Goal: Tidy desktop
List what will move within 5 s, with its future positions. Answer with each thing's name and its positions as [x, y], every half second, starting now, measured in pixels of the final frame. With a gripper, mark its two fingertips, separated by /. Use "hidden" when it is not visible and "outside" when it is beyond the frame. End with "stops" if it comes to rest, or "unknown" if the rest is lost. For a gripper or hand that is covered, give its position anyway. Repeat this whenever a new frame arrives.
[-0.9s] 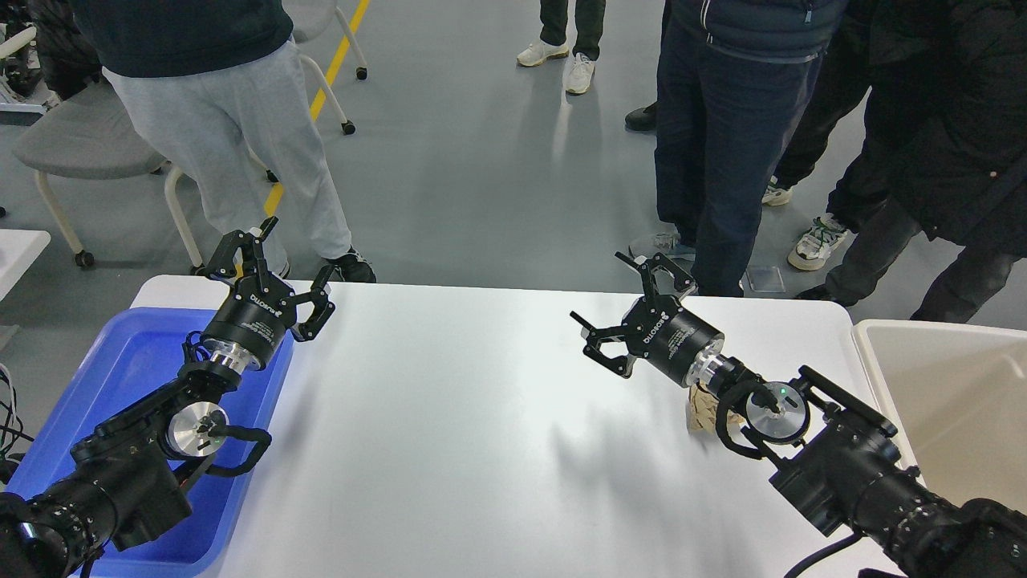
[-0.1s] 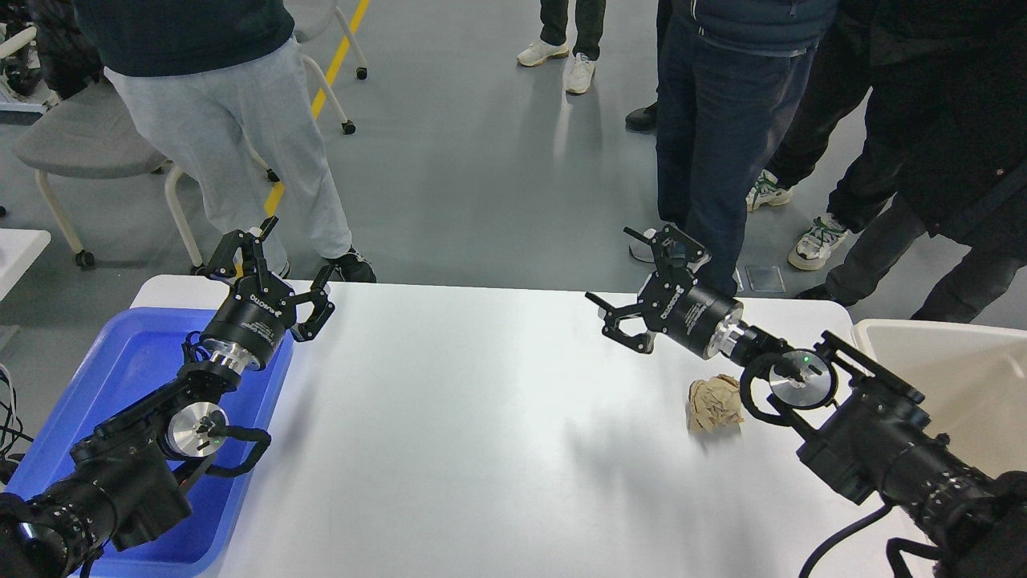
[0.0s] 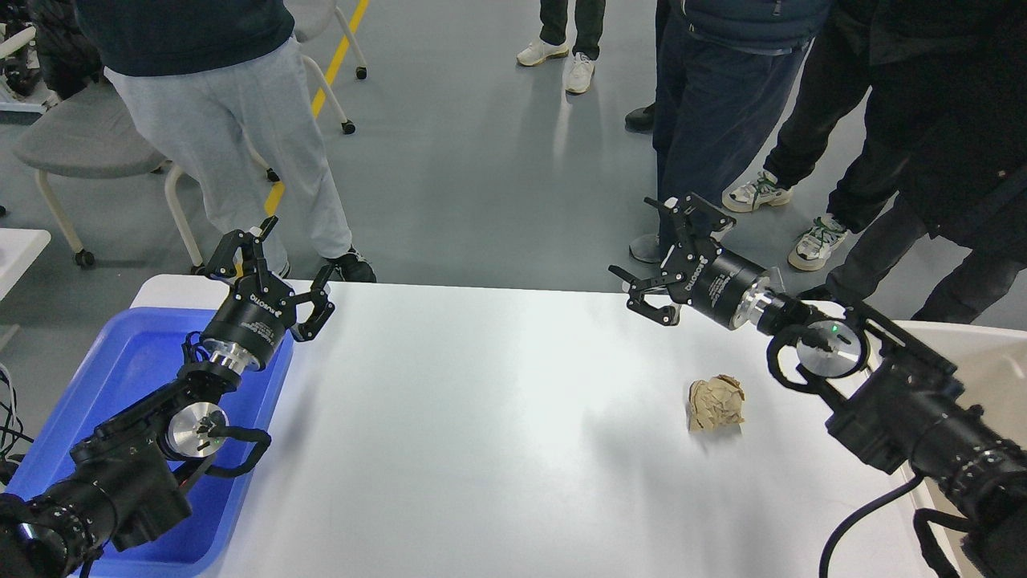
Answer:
crumpled brown paper ball: [716, 403] [716, 403] [716, 403] [716, 403] [716, 403] [716, 403] [716, 403] [716, 403] [716, 403] [718, 403] [723, 383]
robot's right gripper: [651, 193]/[617, 253] [683, 131]/[674, 202] [692, 228]/[736, 270] [706, 310]/[764, 327] [700, 346]/[758, 355] [693, 367]/[751, 375] [682, 372]/[739, 380] [680, 377]/[736, 386] [684, 383]/[724, 390] [702, 391]/[702, 391] [703, 373]/[703, 373]

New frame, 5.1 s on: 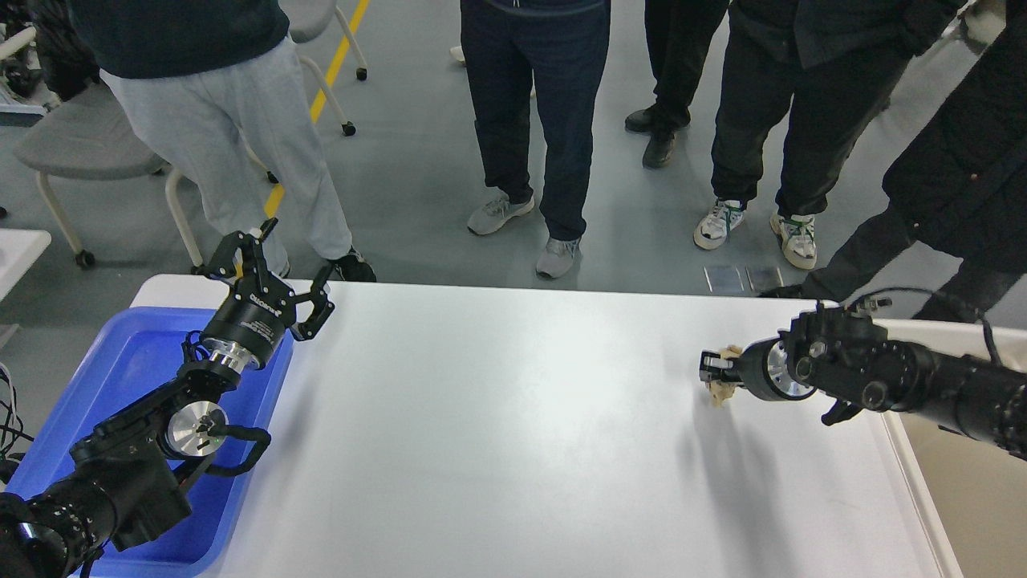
crumpled brown paper ball: [725, 374] [774, 292] [862, 252] [988, 250] [1023, 316] [1019, 420] [1016, 450] hidden hidden hidden hidden
robot's right gripper: [709, 357]/[709, 357] [762, 268]/[762, 268] [844, 220]/[844, 220] [1012, 224]/[1012, 224] outside outside outside outside outside [1000, 294]/[967, 352] [884, 141]/[831, 197]

